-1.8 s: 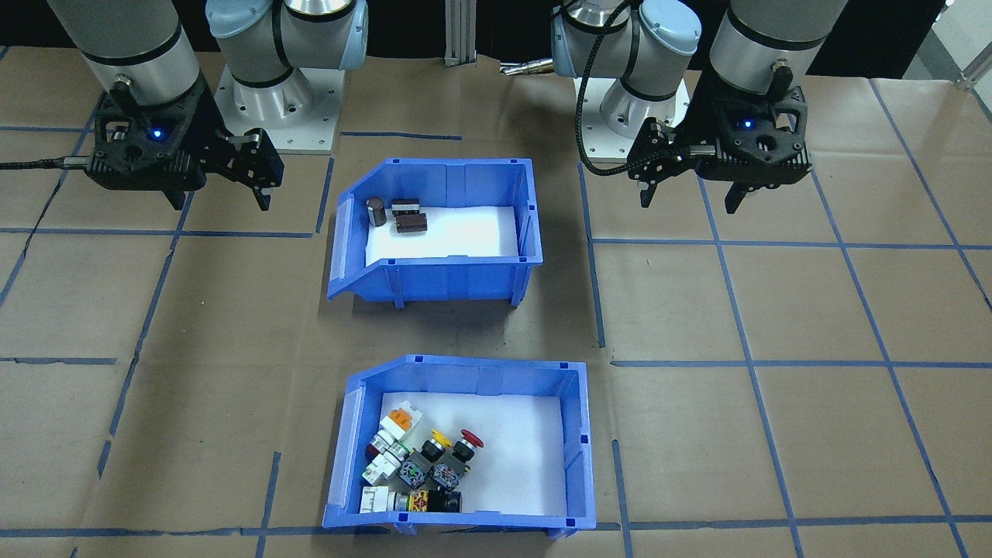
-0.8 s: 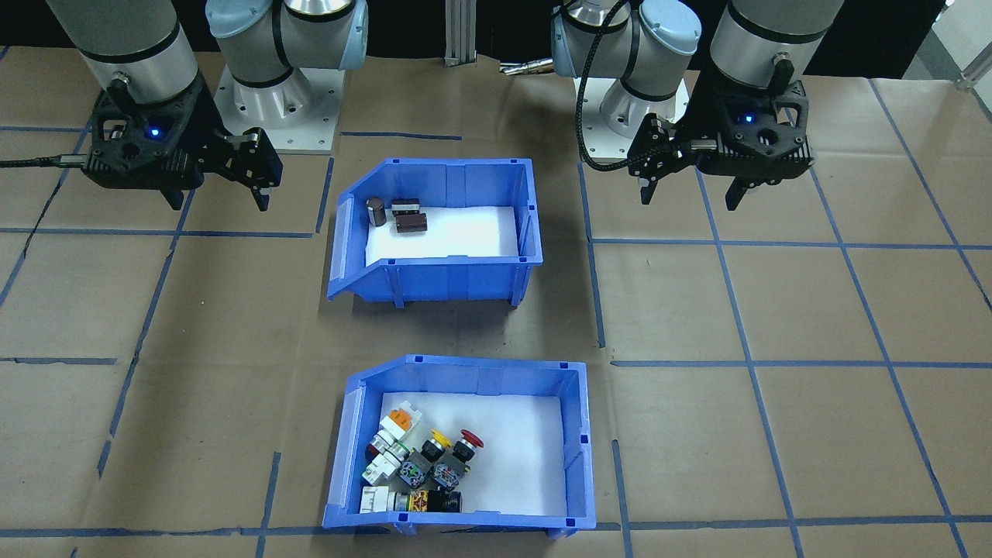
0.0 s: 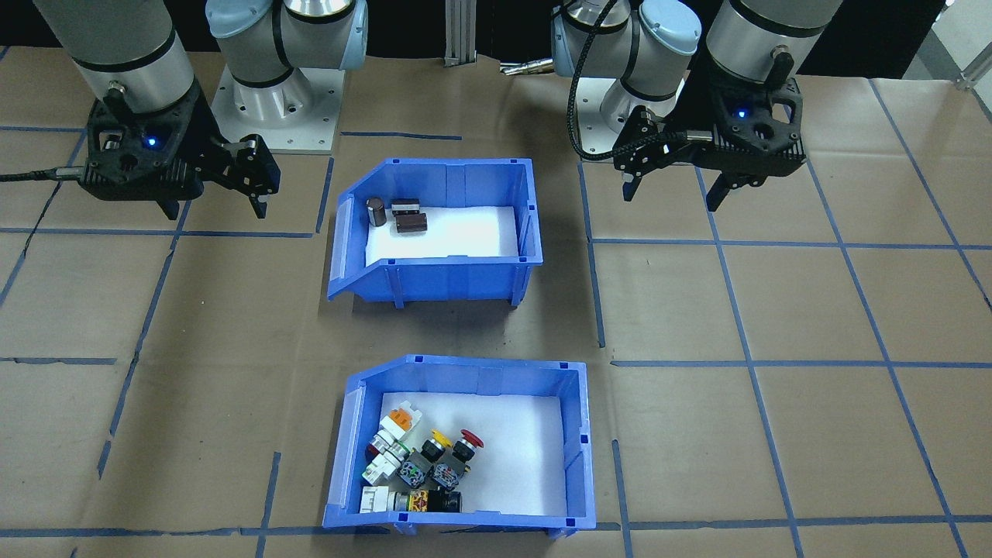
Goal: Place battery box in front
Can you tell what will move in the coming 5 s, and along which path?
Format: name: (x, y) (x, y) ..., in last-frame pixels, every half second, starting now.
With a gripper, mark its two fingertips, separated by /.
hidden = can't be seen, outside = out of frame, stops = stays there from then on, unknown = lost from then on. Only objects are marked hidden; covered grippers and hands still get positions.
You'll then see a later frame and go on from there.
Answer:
blue bin with black batteries: (437, 231) (437, 231) (437, 231) (437, 231) (437, 231) (437, 231) (437, 231) (437, 231) (437, 231) (440, 236) (455, 252)
blue bin with colourful push buttons: (460, 443) (460, 443) (460, 443) (460, 443) (460, 443) (460, 444) (460, 446) (460, 447) (427, 453) (329, 457) (209, 431)
left gripper: (172, 219)/(260, 217) (246, 279)/(322, 268) (321, 338)/(385, 317) (425, 358)/(465, 327) (486, 372)/(502, 338) (503, 381)/(508, 351) (501, 388)/(505, 366) (500, 395)/(502, 381) (469, 401)/(471, 390) (368, 399)/(371, 388) (236, 368)/(242, 358)
right gripper: (628, 200)/(711, 211) (617, 197)/(695, 200) (605, 192)/(676, 189) (566, 173)/(607, 184) (535, 141)/(549, 162) (514, 131)/(516, 154) (496, 143)/(496, 164) (478, 156)/(477, 174) (470, 167)/(469, 181) (465, 179)/(463, 188) (467, 195)/(465, 204)

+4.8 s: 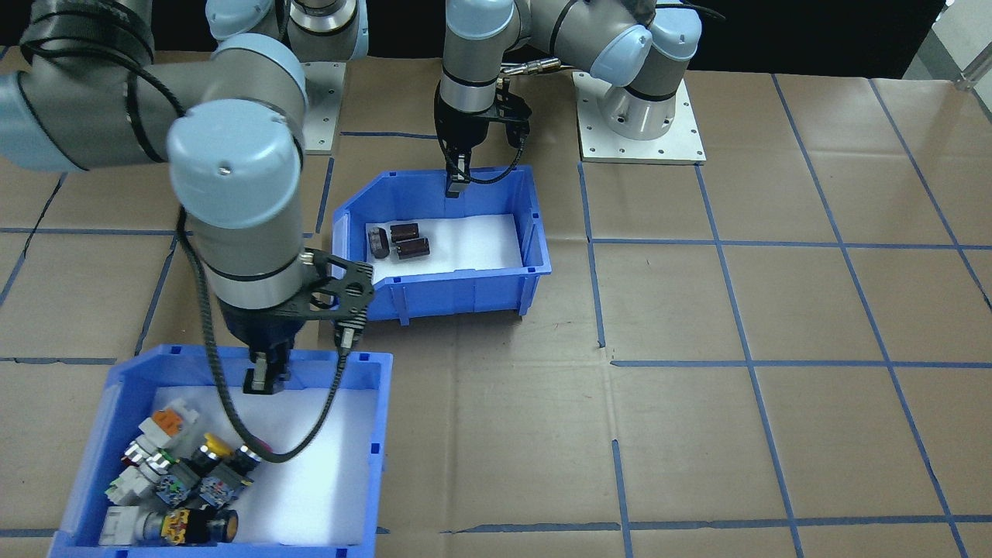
blue bin with black batteries: (443, 243) (478, 270) (514, 311) (551, 383) (538, 442) (469, 466) (442, 454) (442, 441) (456, 427) (471, 414) (473, 412)
blue bin with colourful push buttons: (229, 454) (167, 383) (131, 325) (146, 293) (166, 267) (191, 251) (214, 241) (241, 233) (270, 227) (300, 221) (323, 220)
left gripper: (260, 392)/(267, 381) (187, 319)/(192, 309) (144, 261)/(149, 252) (163, 231)/(167, 223) (183, 208)/(188, 200) (206, 194)/(211, 187) (228, 186)/(231, 178) (256, 180)/(258, 172) (287, 175)/(289, 167) (319, 170)/(320, 162) (343, 170)/(344, 162)
right gripper: (454, 188)/(453, 197) (493, 210)/(491, 219) (533, 247)/(530, 256) (575, 312)/(571, 322) (569, 366)/(564, 377) (506, 392)/(502, 403) (478, 386)/(475, 396) (479, 378)/(476, 393) (496, 369)/(494, 393) (513, 359)/(511, 392) (556, 324)/(585, 341)

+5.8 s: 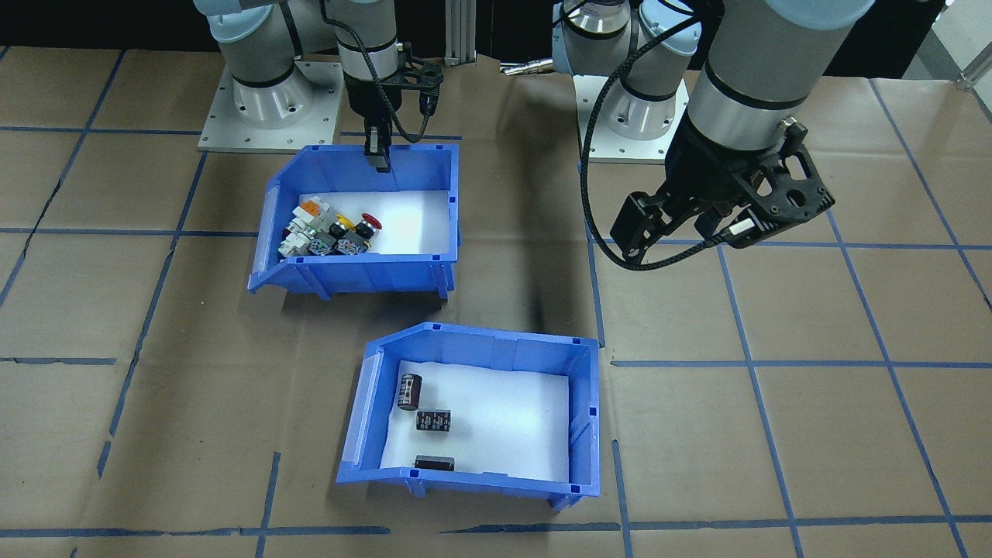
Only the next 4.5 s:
blue bin with colourful push buttons: (358, 220) (372, 224) (387, 229) (396, 232) stops
left gripper: (380, 172)/(380, 164) (395, 177)/(395, 169) (410, 182)/(410, 173) (413, 184)/(414, 171) (404, 184)/(407, 163) (371, 181)/(387, 155) (282, 169)/(333, 143) (204, 170)/(283, 152) (161, 192)/(249, 191) (159, 211)/(248, 216)
right gripper: (631, 262)/(716, 248) (625, 231)/(709, 229) (620, 201)/(701, 209) (617, 183)/(697, 197) (616, 179)/(695, 193) stops

